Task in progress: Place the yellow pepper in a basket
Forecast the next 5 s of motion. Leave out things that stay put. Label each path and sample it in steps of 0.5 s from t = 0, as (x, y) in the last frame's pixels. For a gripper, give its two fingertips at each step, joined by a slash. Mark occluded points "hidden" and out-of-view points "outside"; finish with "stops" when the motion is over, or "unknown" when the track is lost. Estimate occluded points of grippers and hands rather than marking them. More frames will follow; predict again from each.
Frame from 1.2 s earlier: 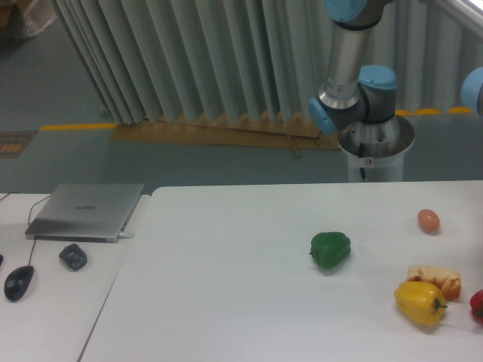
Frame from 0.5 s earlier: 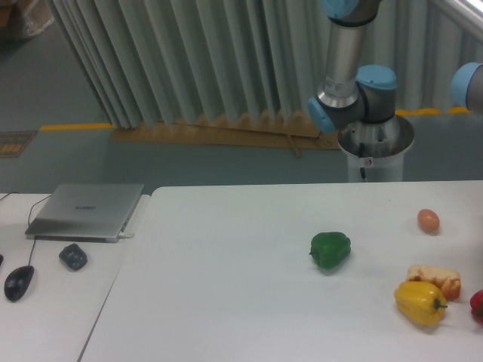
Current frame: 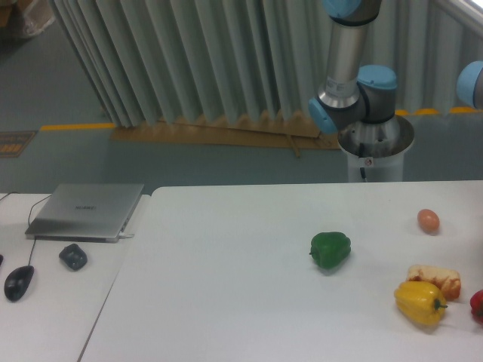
gripper: outside outside outside outside (455, 287)/(458, 252) (440, 301)/(451, 263) (435, 315)/(447, 276) (435, 323)/(447, 283) (428, 325)/(440, 286) (429, 326)/(441, 286) (433, 321)/(440, 295)

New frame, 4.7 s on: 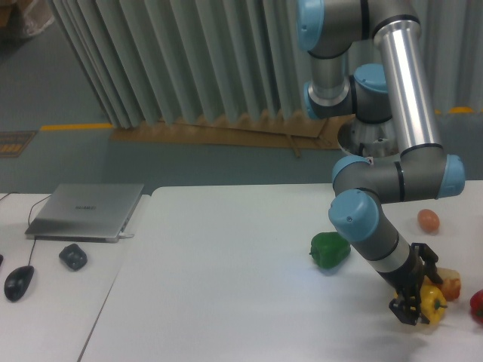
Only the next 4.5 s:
yellow bell pepper: (420, 303) (421, 304) (432, 288) hidden hidden hidden hidden hidden hidden hidden
gripper: (429, 326)/(440, 287) (433, 319)/(440, 296) (432, 308)/(435, 287) outside outside outside outside outside outside outside

